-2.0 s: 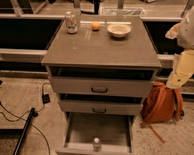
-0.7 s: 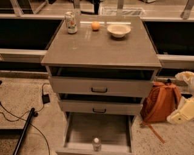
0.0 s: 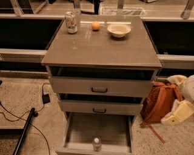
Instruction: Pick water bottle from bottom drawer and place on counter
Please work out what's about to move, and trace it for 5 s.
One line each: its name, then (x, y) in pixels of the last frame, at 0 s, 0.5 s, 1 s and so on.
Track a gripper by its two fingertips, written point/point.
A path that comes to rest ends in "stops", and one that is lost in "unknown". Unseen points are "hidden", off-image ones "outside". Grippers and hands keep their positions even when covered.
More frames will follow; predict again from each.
robot gripper: (168, 79)/(162, 121) (145, 99)/(143, 140) (136, 109)/(135, 150) (132, 110)/(131, 149) (123, 108)/(121, 143) (114, 117)/(113, 148) (109, 122)/(109, 153) (108, 123)/(108, 153) (104, 126)/(104, 152) (98, 131)/(99, 151) (92, 136)/(93, 150)

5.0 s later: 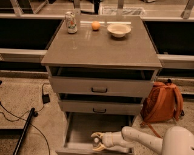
clear plastic water bottle: (97, 144) (97, 143) (99, 140) (106, 141) (115, 136) (115, 128) (108, 114) (103, 105) (101, 103) (98, 84) (94, 64)
robot gripper: (92, 136)/(93, 150) (91, 137)/(93, 147) (94, 135)/(95, 144) (101, 136)/(104, 147) (111, 129)/(113, 139) (110, 121)/(112, 130) (102, 105)/(103, 114) (95, 95)/(96, 104) (95, 92)/(95, 100) (90, 70)/(89, 79) (85, 49)/(84, 57)

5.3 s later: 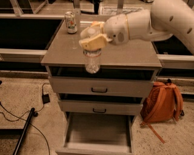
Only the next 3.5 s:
clear plastic water bottle: (92, 51) (99, 41) (106, 31) (106, 33) (107, 34) (108, 36) stops
robot gripper: (82, 35)/(80, 43) (91, 23)/(89, 30) (100, 12)/(98, 18) (100, 14)/(98, 20) (100, 16)/(98, 22) (100, 17)/(98, 24) (100, 14)/(94, 26) (101, 14)/(95, 29)

